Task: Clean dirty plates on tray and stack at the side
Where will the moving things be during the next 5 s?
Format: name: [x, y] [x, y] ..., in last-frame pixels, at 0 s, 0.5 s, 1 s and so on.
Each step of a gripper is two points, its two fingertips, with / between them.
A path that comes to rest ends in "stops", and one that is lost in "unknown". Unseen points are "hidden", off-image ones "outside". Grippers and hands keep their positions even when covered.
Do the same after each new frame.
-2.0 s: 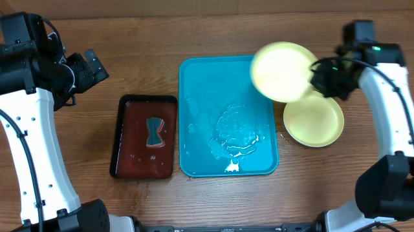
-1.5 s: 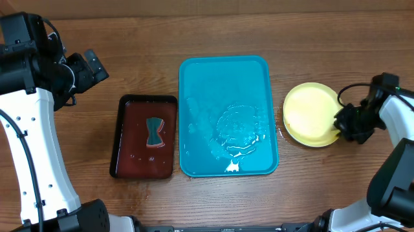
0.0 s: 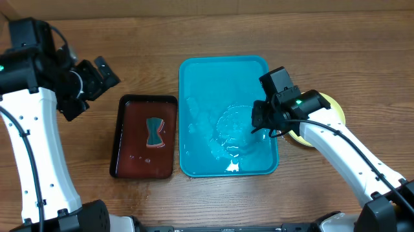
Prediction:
black tray of brown liquid: [144, 137] [144, 137] [145, 137] [150, 131] [152, 123] [150, 116] stops
green and red sponge: [155, 132] [155, 132] [156, 132] [156, 125] [157, 118] [157, 111] stops
robot's left gripper: [90, 105]/[119, 80] [100, 129]/[126, 116] [113, 130]/[130, 124] [123, 133]/[123, 133] [123, 117]/[123, 117] [119, 111]/[124, 111] [98, 96]/[131, 95] [111, 80]/[145, 79] [89, 84]/[129, 74] stops
robot's right gripper: [254, 118]/[265, 119] [255, 120]/[266, 121] [256, 122]/[267, 123] [256, 122]/[267, 123] [256, 122]/[267, 123] [255, 121]/[266, 123] [267, 108]/[278, 111] [286, 105]/[300, 110] [277, 91]/[310, 88] [277, 101]/[309, 98] [295, 130]/[328, 122]

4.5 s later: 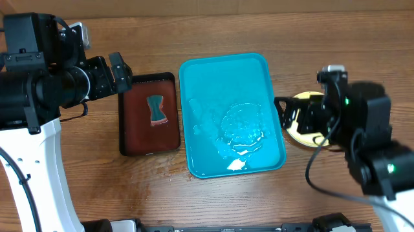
robot's left gripper: [91, 85]/[129, 72] [91, 85]/[130, 72] [91, 85]/[130, 72] [91, 85]/[129, 72] [90, 85]/[129, 72] [79, 76]/[125, 70] [101, 128]/[140, 127] [112, 133]/[148, 133] [118, 136]/[151, 136] stops
robot's right gripper: [277, 101]/[309, 98] [295, 130]/[328, 122] [290, 133]/[321, 126] [288, 135]/[318, 129] stops

